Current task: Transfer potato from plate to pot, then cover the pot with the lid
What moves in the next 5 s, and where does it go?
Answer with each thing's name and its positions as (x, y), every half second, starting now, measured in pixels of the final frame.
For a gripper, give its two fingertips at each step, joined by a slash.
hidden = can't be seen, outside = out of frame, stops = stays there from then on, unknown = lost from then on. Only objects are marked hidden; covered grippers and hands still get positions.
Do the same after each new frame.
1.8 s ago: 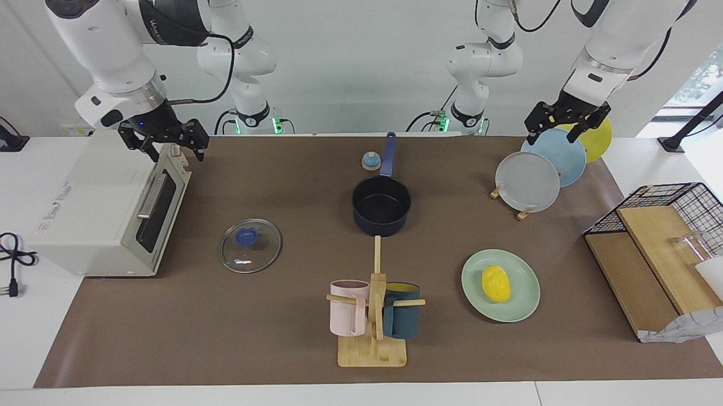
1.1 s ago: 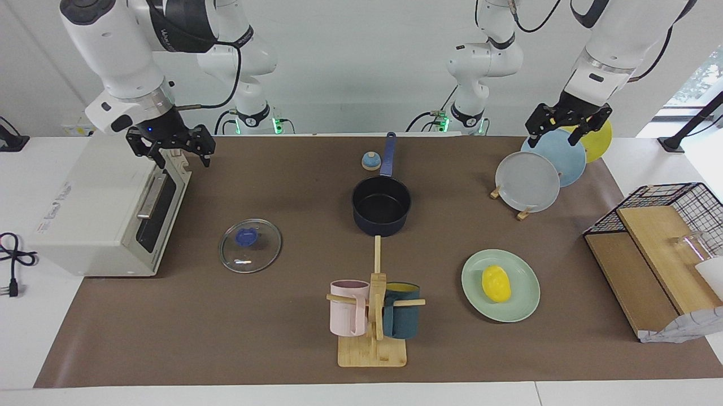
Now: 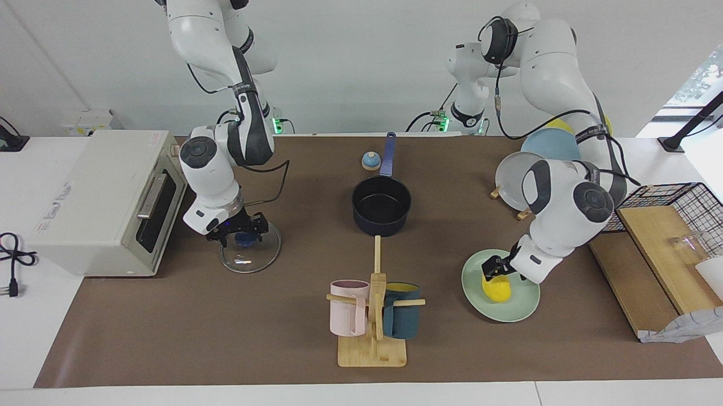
yellow potato: (496, 286) (497, 289) (500, 288) (503, 258) (432, 218) (384, 196) (379, 201) stops
glass lid with blue knob: (250, 245) (249, 244) (253, 239) (241, 211) (240, 196) (244, 187) (258, 189) (267, 190) (295, 196) (342, 202) (387, 202)
robot's left gripper: (489, 279)/(522, 278) (488, 286)/(520, 284) (487, 289)/(509, 289) (486, 255)/(509, 253) (395, 192)/(417, 190) (370, 199)/(389, 198) (365, 207)/(383, 205) (363, 207)/(386, 205) (378, 196)/(408, 191) (477, 180)/(513, 177) (533, 176)/(569, 173)
robot's right gripper: (227, 245)/(259, 240) (232, 245)/(257, 241) (238, 244)/(259, 241) (225, 207)/(251, 202) (212, 172)/(239, 168) (228, 185)/(255, 180) (247, 187)/(273, 181) (249, 188)/(275, 182) (278, 193)/(303, 188) (329, 198)/(353, 195) (379, 199)/(400, 197)

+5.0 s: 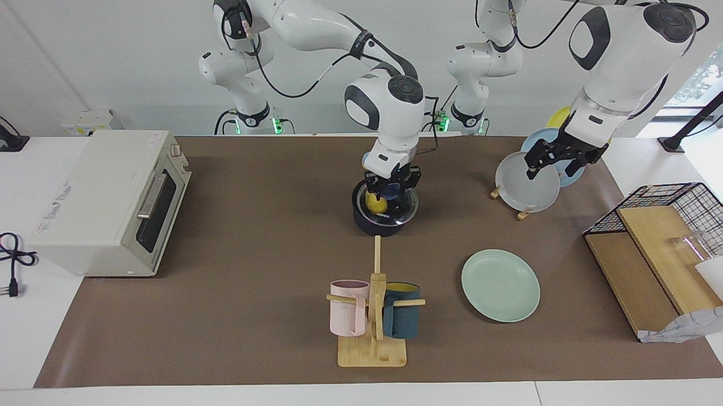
robot's left gripper: (532, 177)/(568, 174) (544, 157)/(582, 153) (532, 156)/(571, 152) (527, 153)/(565, 151) (525, 151)/(562, 148) (524, 151)/(560, 148) (524, 151)/(561, 148) (529, 148)/(566, 144) stops
robot's right gripper: (379, 199)/(400, 197) (374, 201)/(395, 199) (372, 196)/(393, 195) (371, 196)/(392, 195) (371, 196)/(392, 195) (364, 192)/(397, 191) (286, 186)/(326, 185) (190, 159)/(233, 157) (180, 159)/(222, 157) (166, 156)/(208, 155) (165, 156)/(207, 155)

